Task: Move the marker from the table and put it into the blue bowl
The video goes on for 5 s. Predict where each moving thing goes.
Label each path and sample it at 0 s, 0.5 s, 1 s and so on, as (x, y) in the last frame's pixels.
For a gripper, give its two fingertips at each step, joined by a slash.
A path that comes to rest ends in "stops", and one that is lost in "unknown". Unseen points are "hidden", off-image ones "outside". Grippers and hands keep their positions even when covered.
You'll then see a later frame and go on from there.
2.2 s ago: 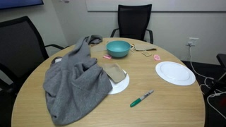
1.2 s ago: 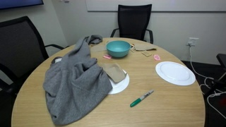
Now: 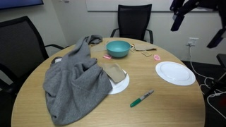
green-capped marker: (142, 98) (142, 98) (142, 98) (142, 98) (142, 98) (142, 98) (142, 98) (142, 99) (143, 101) (143, 102) (138, 90)
gripper: (174, 31)/(208, 46) (165, 53)/(195, 68) (158, 66)/(182, 81) (158, 68)/(182, 83) (156, 69)/(178, 84) (152, 75)/(172, 90) (146, 82)/(164, 97) (142, 87)/(159, 101) (143, 96)/(150, 102) (142, 101)/(145, 103) (137, 88)/(139, 91)

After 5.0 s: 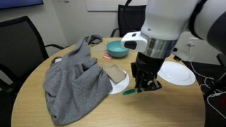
green-capped marker: (138, 90) (134, 61) (134, 46) (133, 33) (134, 28) (133, 26) (128, 26) (123, 31) (120, 37) (118, 51) (118, 51)
gripper: (137, 88)/(139, 91) (134, 60)/(134, 63) (134, 46)/(133, 47) (134, 33)/(133, 35) (134, 28)/(133, 29) (133, 27)/(132, 28) (128, 25)/(126, 26) (122, 31)/(121, 32) (120, 37)/(119, 38) (121, 39)/(117, 42) (122, 31)/(114, 36)

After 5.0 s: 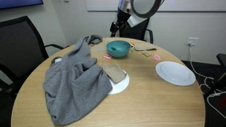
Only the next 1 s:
gripper: (122, 31)/(114, 36) (125, 15)/(115, 19) (137, 4)/(126, 7)

